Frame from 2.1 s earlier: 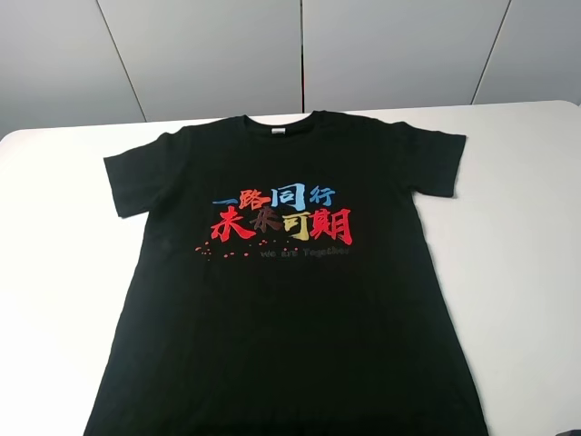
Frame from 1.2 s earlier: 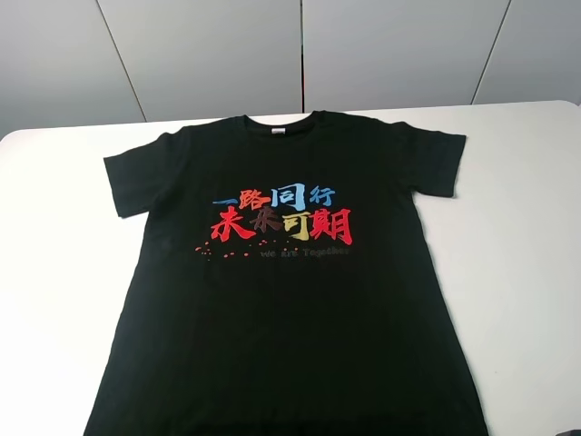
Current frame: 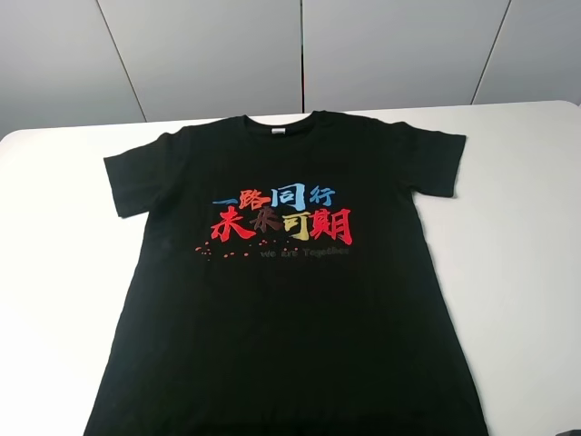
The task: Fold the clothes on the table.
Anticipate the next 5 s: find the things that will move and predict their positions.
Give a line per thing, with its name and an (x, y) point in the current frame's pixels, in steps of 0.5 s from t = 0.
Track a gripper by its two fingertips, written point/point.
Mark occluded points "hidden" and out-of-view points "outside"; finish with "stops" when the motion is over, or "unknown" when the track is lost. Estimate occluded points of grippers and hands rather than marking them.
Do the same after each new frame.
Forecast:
left gripper: outside outside (114, 174)/(117, 166) (145, 209)/(144, 199) (155, 221)/(153, 207) (153, 234)/(153, 215) (151, 247)/(153, 223) stops
right gripper: outside outside (445, 110)/(441, 102) (415, 203)/(413, 192) (414, 235)/(411, 218) (411, 235)/(408, 216) (407, 235)/(404, 214) (406, 235)/(403, 213) (406, 234)/(402, 214) stops

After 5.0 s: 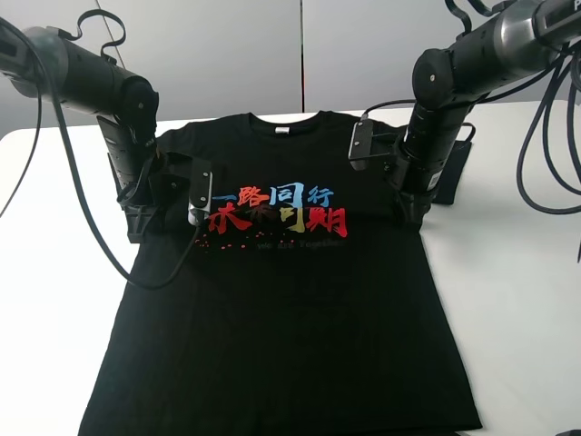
black printed T-shirt: (283, 273) (283, 273) (284, 273) (285, 273) (284, 274) (282, 274) (289, 182) (276, 86) (252, 243) (248, 230) (243, 216)
left gripper: (151, 246)/(153, 226) (151, 246)/(153, 226) (152, 247)/(154, 222) (155, 249)/(157, 223) (152, 249)/(154, 228) (146, 244)/(146, 238) (160, 113)/(161, 109) (123, 34)/(125, 30) (76, 309)/(78, 304) (92, 266)/(95, 262) (108, 223)/(112, 220)
right gripper: (407, 230)/(404, 217) (407, 230)/(404, 217) (407, 230)/(404, 217) (407, 230)/(404, 217) (407, 230)/(404, 219) (408, 228)/(406, 223) (405, 98)/(402, 94) (413, 36)/(411, 32) (425, 276)/(423, 272) (405, 231)/(403, 227) (385, 185)/(382, 182)

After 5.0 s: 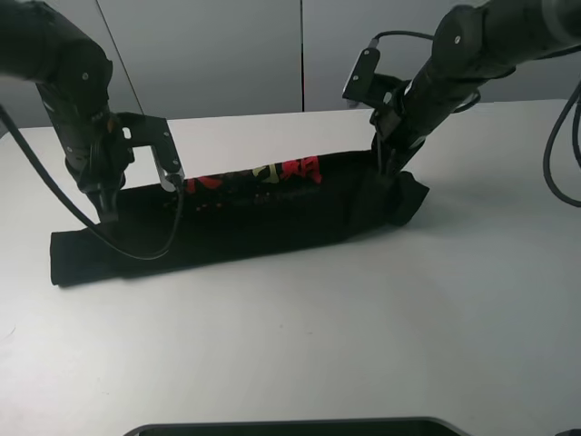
black printed T-shirt: (243, 216) (242, 217) (238, 213) (238, 213) (237, 214) (252, 215) (353, 215) (351, 205) (318, 221) (305, 225) (303, 227)
left gripper: (108, 223)/(112, 220) (133, 234)/(135, 228) (135, 222)/(132, 210) (146, 177)/(142, 169) (143, 173)/(150, 167) (143, 173)/(150, 167) (143, 173)/(150, 168) (143, 173)/(150, 168) (135, 164)/(143, 159) (132, 145)/(140, 140) (123, 93)/(131, 86)
right gripper: (385, 185)/(382, 182) (374, 204)/(371, 198) (366, 182)/(361, 171) (370, 151)/(367, 137) (358, 198)/(352, 177) (376, 196)/(369, 181) (491, 179)/(486, 169) (420, 98)/(417, 92) (326, 187)/(323, 180) (264, 216)/(257, 189) (179, 256)/(185, 231)

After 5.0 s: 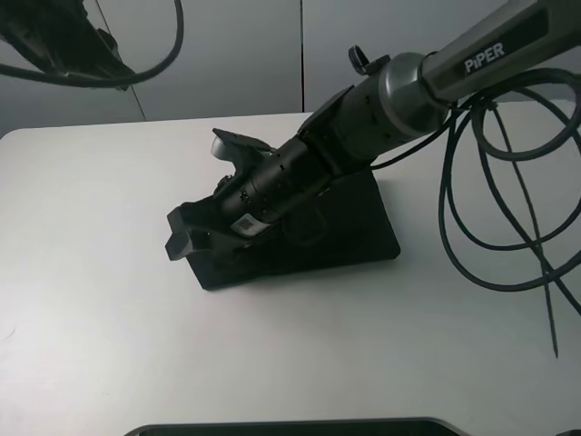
right gripper: (172, 259)/(179, 234) (161, 235)/(168, 217) (171, 245)/(174, 227) (179, 255)/(179, 236) (158, 247)/(161, 234) outside outside outside outside outside outside

